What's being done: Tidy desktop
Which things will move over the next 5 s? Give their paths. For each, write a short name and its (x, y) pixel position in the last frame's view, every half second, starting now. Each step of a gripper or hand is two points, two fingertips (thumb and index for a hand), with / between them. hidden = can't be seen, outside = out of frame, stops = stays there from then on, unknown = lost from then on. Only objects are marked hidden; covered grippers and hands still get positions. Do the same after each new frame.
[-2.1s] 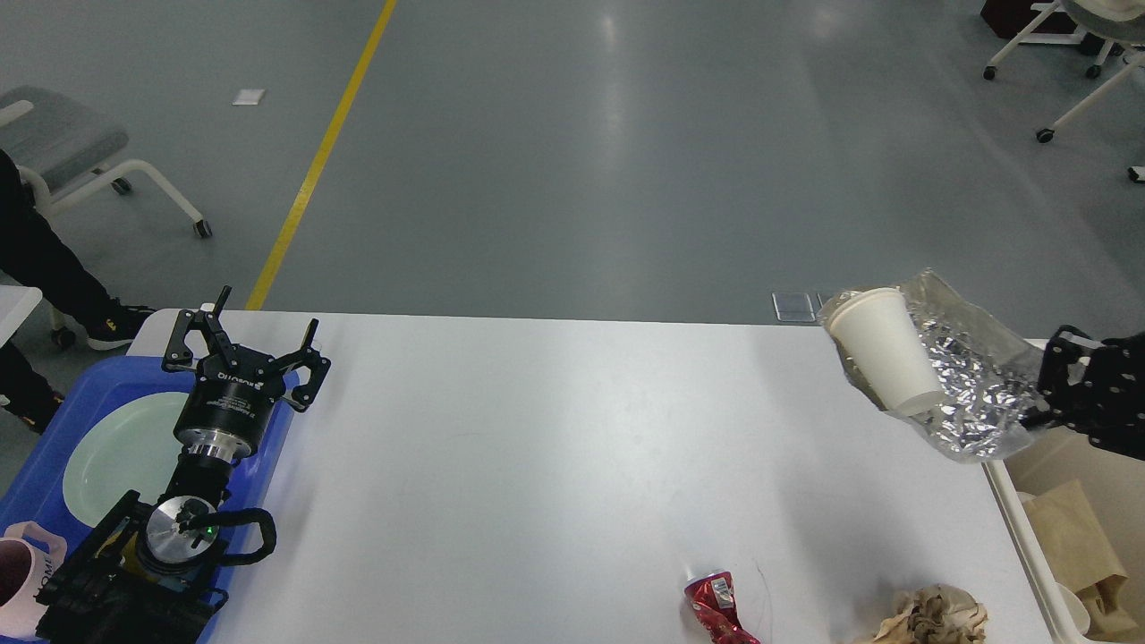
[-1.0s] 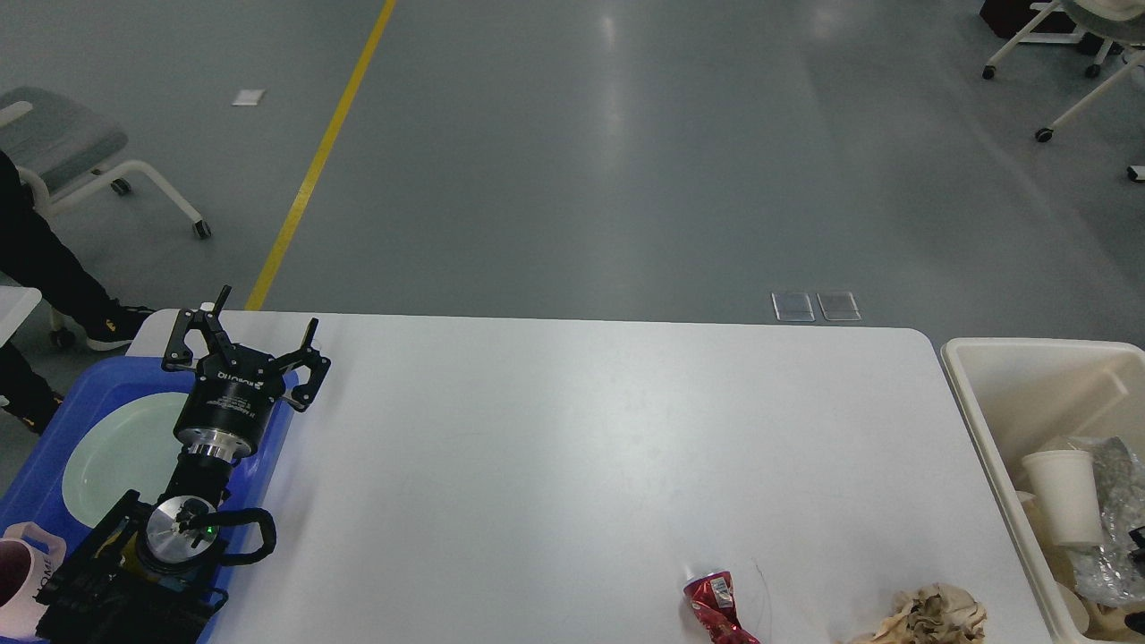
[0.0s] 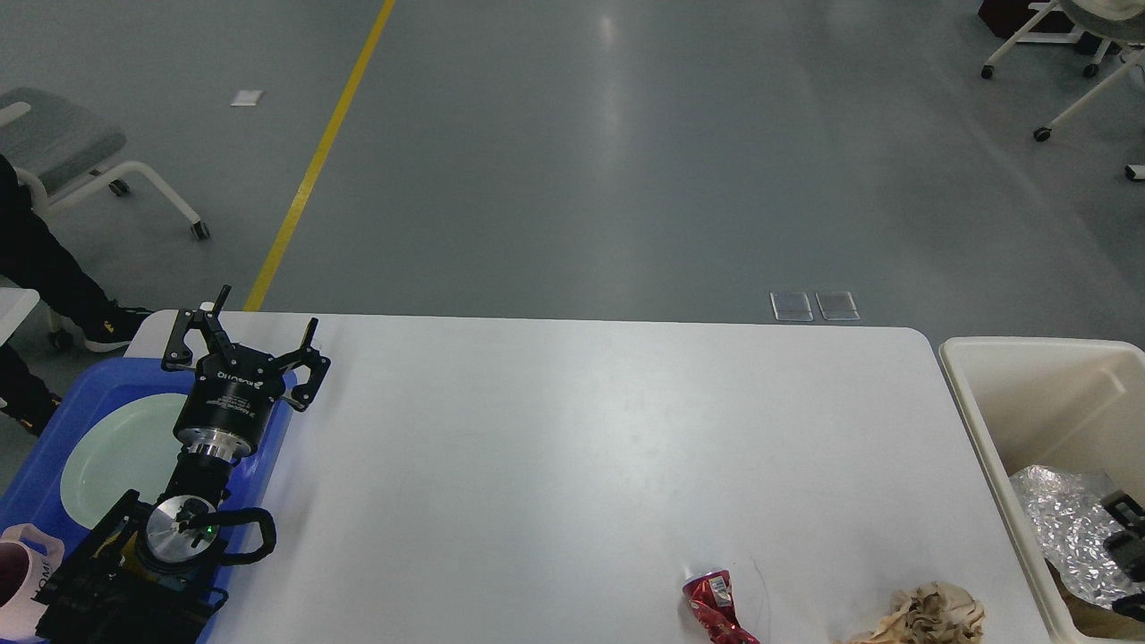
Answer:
crinkled aluminium foil tray: (1073, 531) (1069, 519) (1068, 511) stops
crumpled brown paper: (928, 619) (928, 619) (928, 619) (928, 619) (928, 619) (928, 619) (928, 619) (924, 620) (912, 603) (942, 518) (1028, 448)
robot's right gripper: (1124, 512)/outside (1051, 443)/(1142, 475) (956, 380)/(1063, 394) (921, 456)/(1042, 465) (922, 477)/(1032, 505) (920, 574)/(1011, 612) (911, 586)/(993, 626) (932, 611)/(932, 611) (935, 613)/(935, 613) (938, 512)/(938, 512) (1035, 406)/(1035, 406)

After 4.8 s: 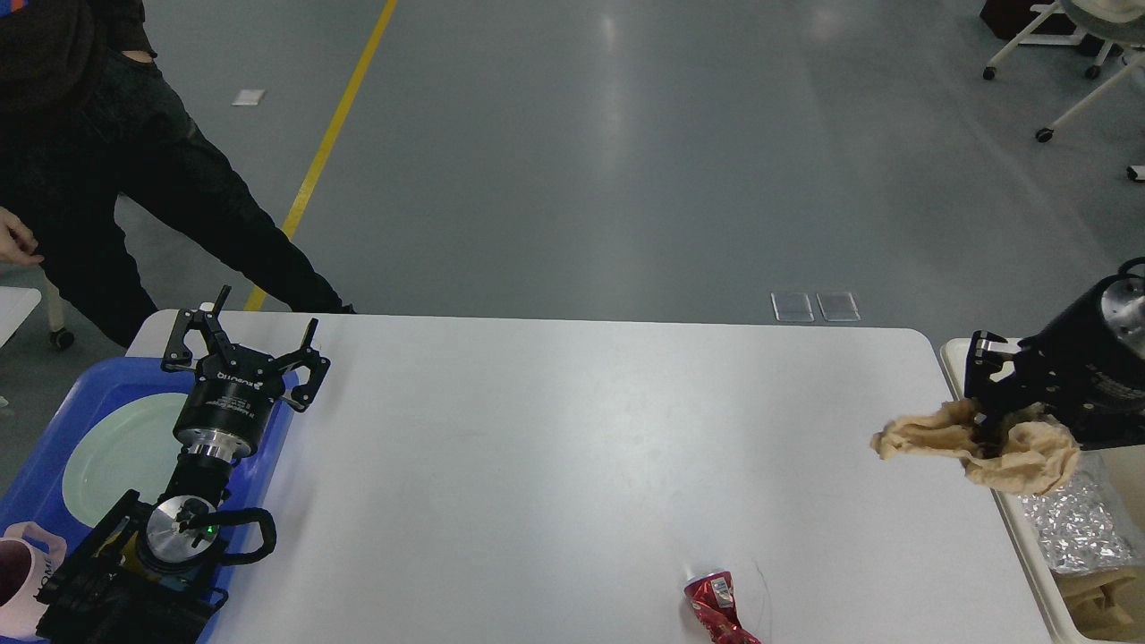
crinkled aluminium foil tray: (1068, 508) (1068, 508) (1067, 506) (1065, 502) (1065, 501) (1065, 501) (1053, 475) (1039, 471) stops
crumpled brown paper: (988, 447) (1085, 449) (1090, 488) (1078, 529) (1083, 571) (1094, 601) (1101, 611) stops
crushed red soda can: (723, 621) (723, 621) (730, 617) (740, 612) (728, 558) (718, 515) stops
human hand on the left: (36, 247)/(39, 261) (217, 234)/(215, 247) (413, 357)/(394, 370) (651, 509)/(606, 525) (745, 482)/(698, 494) (758, 329)/(743, 353) (873, 261)/(879, 273) outside outside outside outside
robot's right gripper: (988, 431)/(988, 431) (1103, 430)/(1103, 430) outside (1131, 518)/(1131, 518) (1117, 531)/outside (1135, 516)/outside (1043, 426)/(1121, 469) (892, 393)/(986, 396) (870, 406)/(974, 417) (819, 394)/(913, 405) (730, 471)/(799, 476)

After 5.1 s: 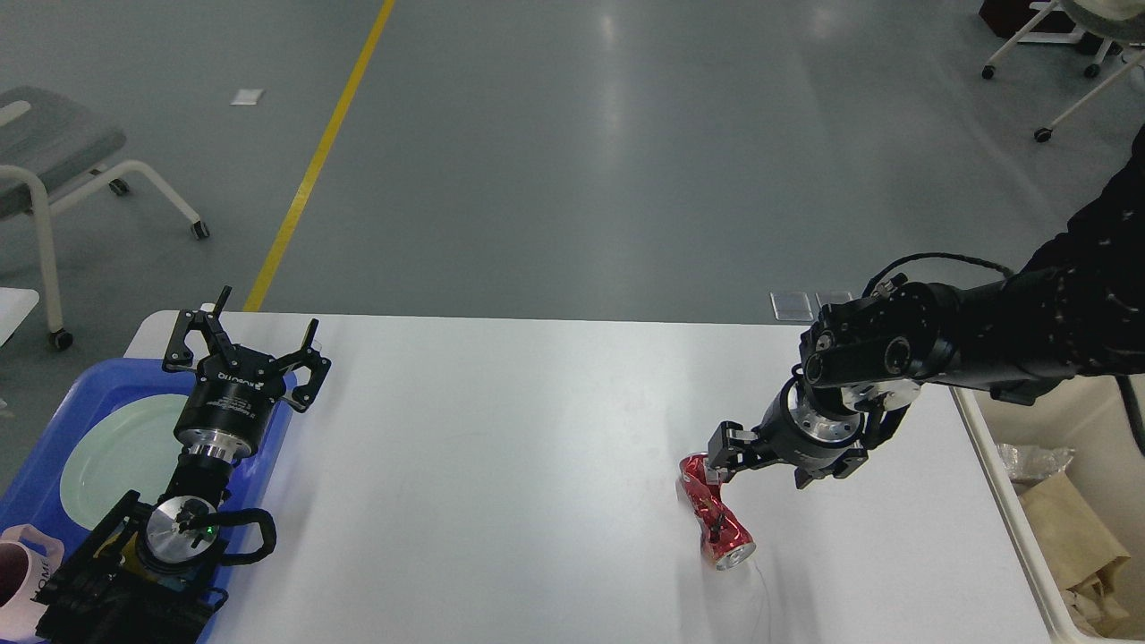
crushed red soda can: (717, 512) (721, 516) (725, 523) (742, 511) (850, 426) (965, 379) (1080, 395) (1126, 488) (1106, 551) (1072, 556) (1057, 556)
robot's right gripper: (719, 484)/(785, 488) (702, 519)/(740, 521) (719, 541)/(719, 541) (729, 541)/(729, 541) (884, 399)/(884, 399) (972, 393)/(972, 393) (1081, 395)/(1081, 395) outside (1106, 514)/outside (1099, 501)/outside (1119, 303)/(1072, 365)

